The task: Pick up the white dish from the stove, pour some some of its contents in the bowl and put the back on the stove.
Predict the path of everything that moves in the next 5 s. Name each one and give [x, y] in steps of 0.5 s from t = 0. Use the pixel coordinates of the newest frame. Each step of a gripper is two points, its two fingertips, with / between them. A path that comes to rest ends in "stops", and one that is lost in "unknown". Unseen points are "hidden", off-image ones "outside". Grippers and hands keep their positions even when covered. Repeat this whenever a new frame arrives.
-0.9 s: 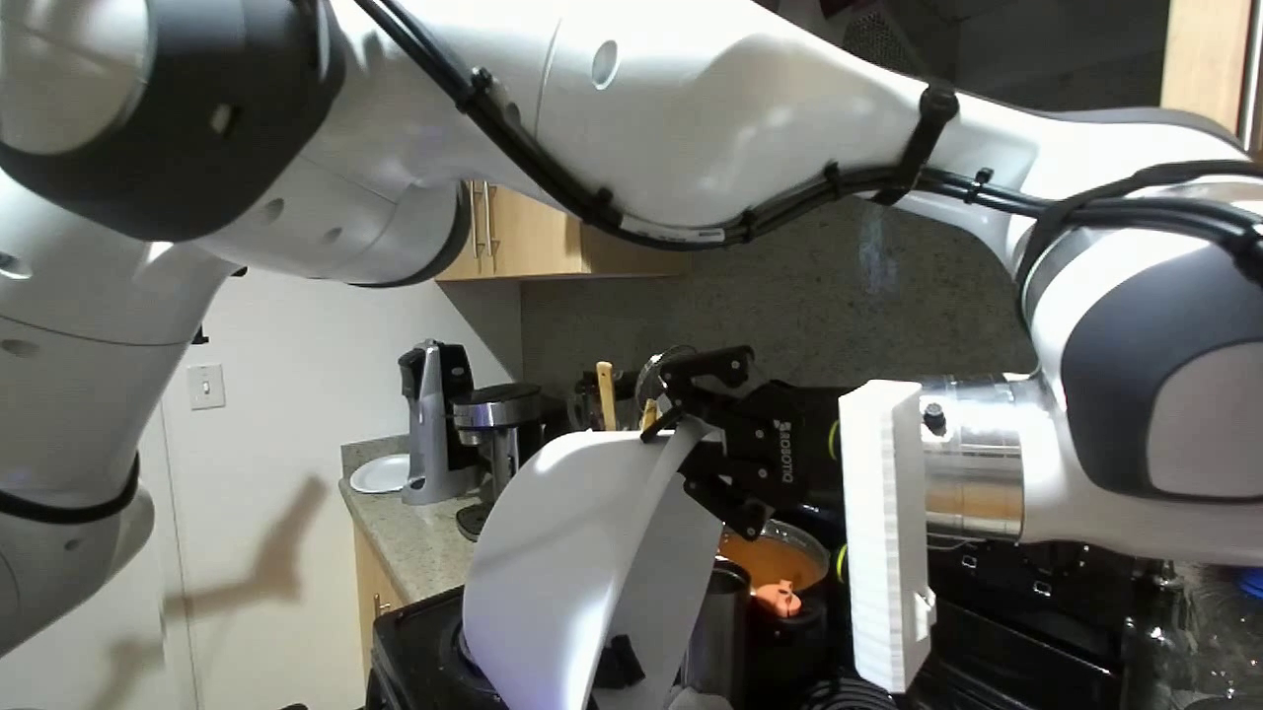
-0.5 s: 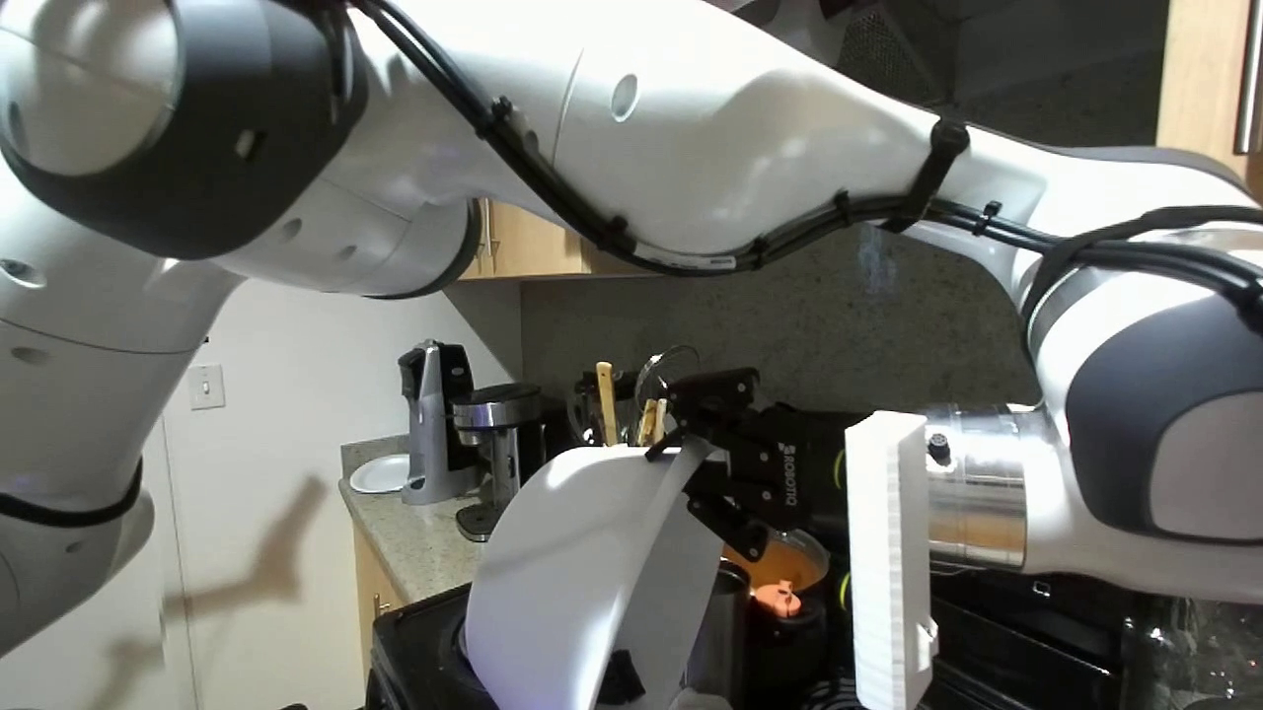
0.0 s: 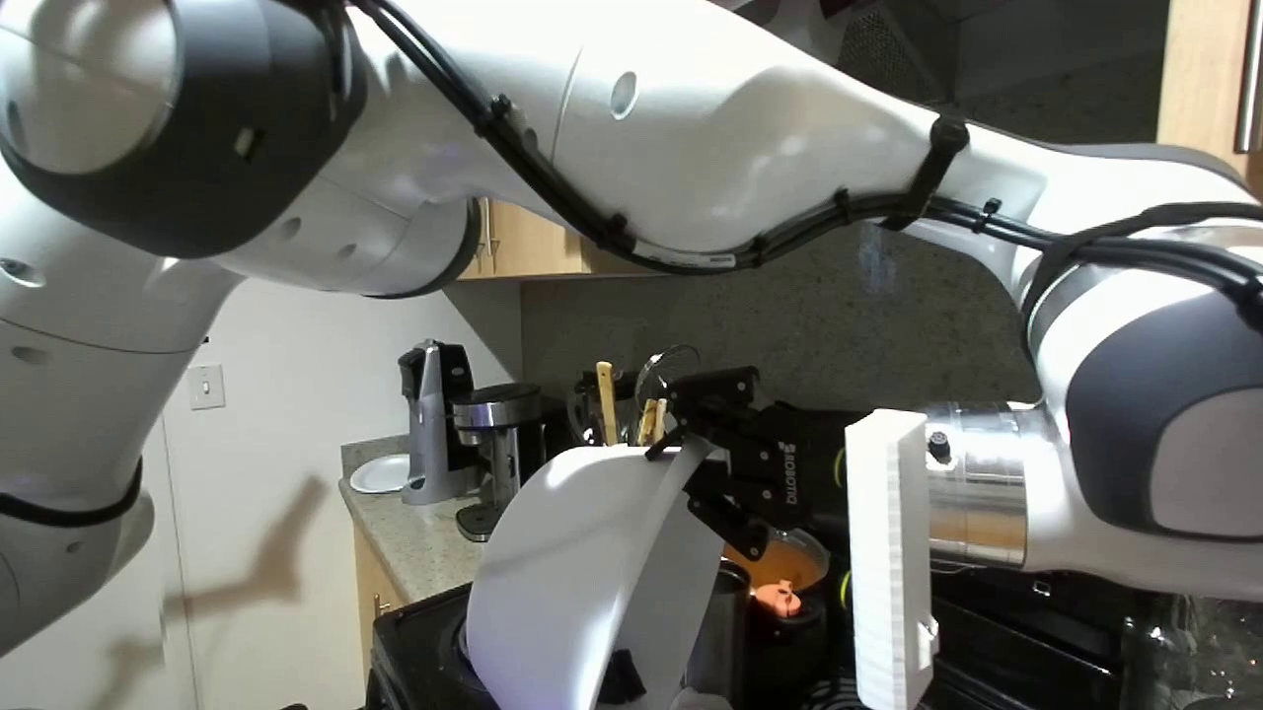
white dish: [594, 592] [559, 562] [527, 519] [476, 476] [425, 444] [435, 477] [446, 500] [462, 513] [480, 545] [493, 558] [502, 570]
gripper: [640, 463]/[639, 454] [571, 425]/[567, 416] [484, 387]/[477, 381] [390, 375]/[382, 372] [326, 389]/[318, 388] [337, 441]/[330, 442] [356, 482]/[350, 483] [383, 495]/[378, 496] [410, 523]/[405, 525] [436, 527]/[431, 529] [442, 541]/[420, 553]

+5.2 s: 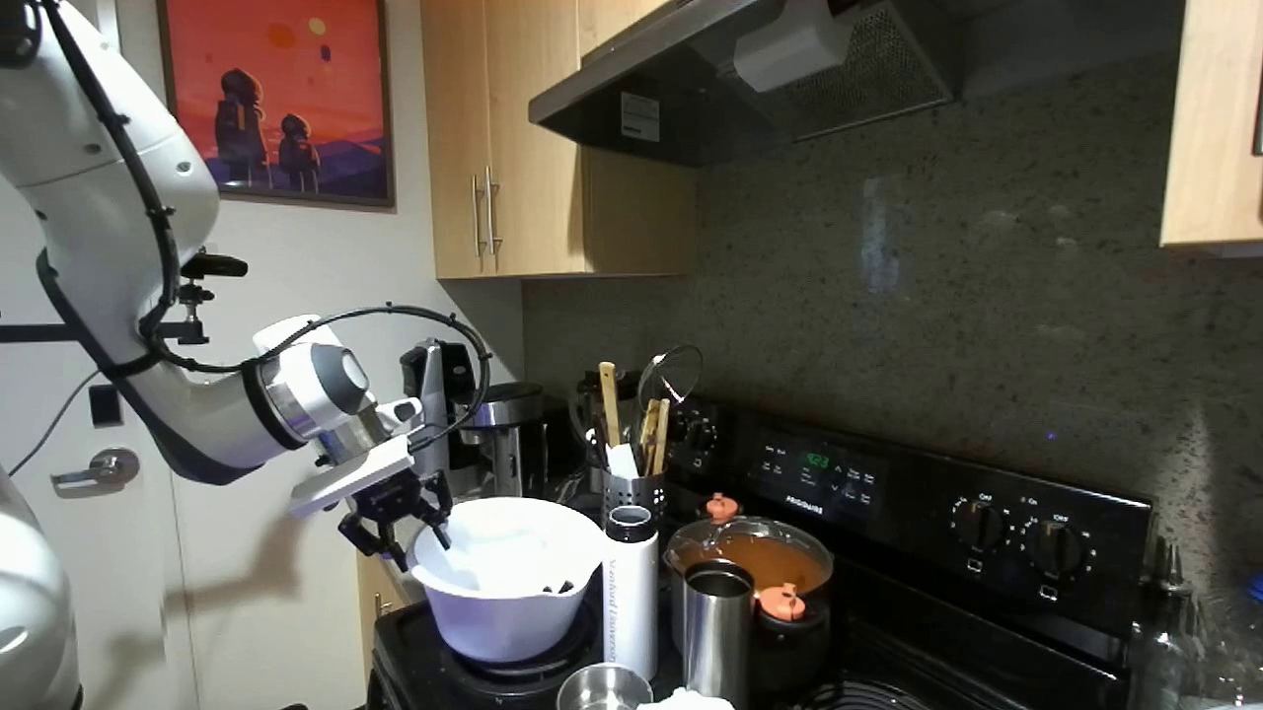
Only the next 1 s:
gripper: [446, 543]/[410, 562] [446, 539]/[385, 563] [413, 531]/[344, 533]

